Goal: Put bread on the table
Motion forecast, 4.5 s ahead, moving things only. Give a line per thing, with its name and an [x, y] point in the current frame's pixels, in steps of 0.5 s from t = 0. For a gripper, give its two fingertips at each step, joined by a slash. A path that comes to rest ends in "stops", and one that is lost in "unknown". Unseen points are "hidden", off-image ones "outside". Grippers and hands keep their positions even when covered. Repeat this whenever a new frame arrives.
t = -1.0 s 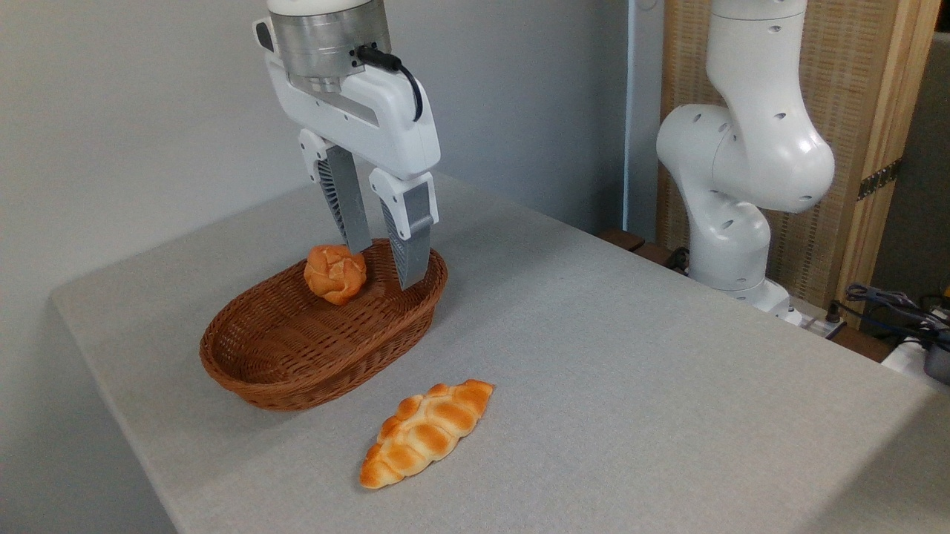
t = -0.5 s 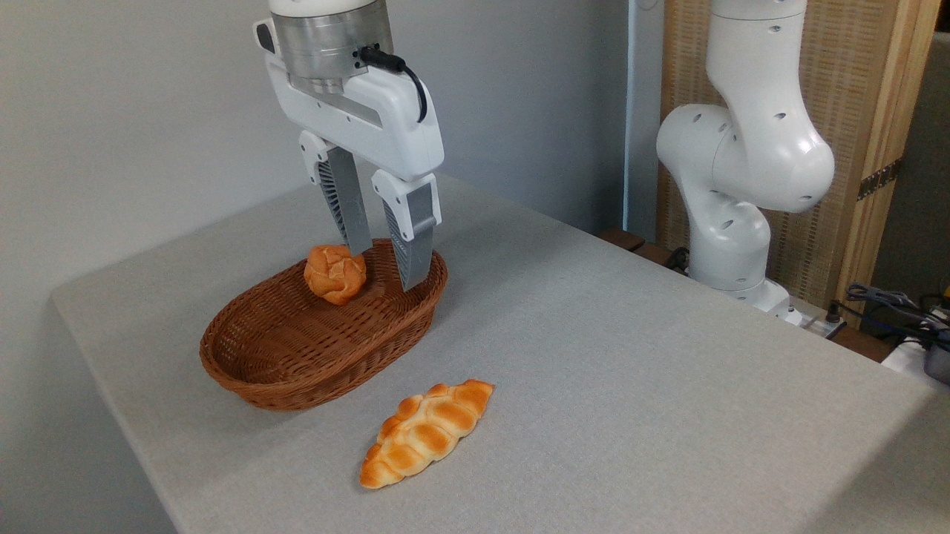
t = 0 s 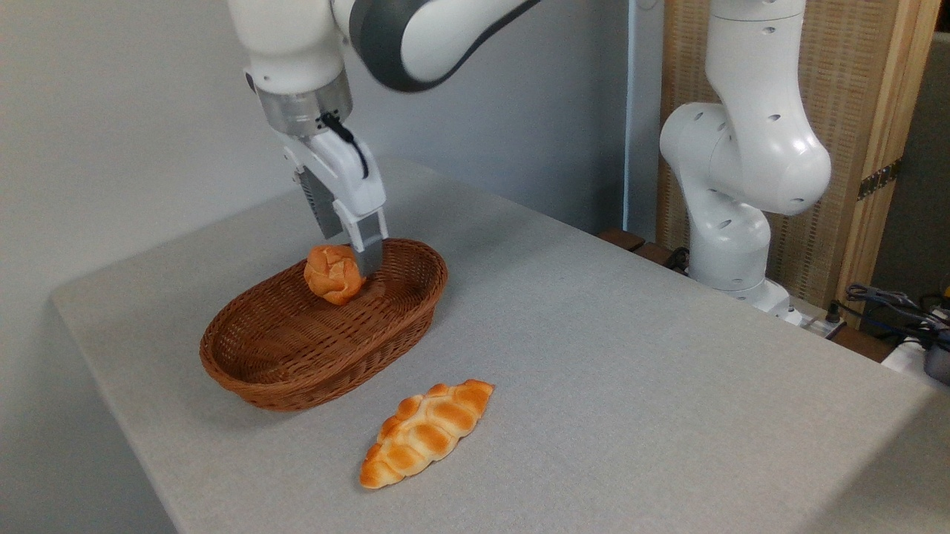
round knotted bread roll: [335, 274] [335, 274] [335, 276] [335, 277] [334, 279] [354, 274] [374, 269] [411, 289] [452, 314] [493, 339]
robot gripper: [332, 236]/[370, 274] [325, 247]/[358, 281] [324, 253]/[351, 280] [324, 259]/[344, 278] [324, 264]/[337, 276] [341, 255]/[352, 265] [359, 245]/[368, 254] [360, 247]/[383, 262] [358, 251]/[397, 274] [355, 256]/[411, 287]

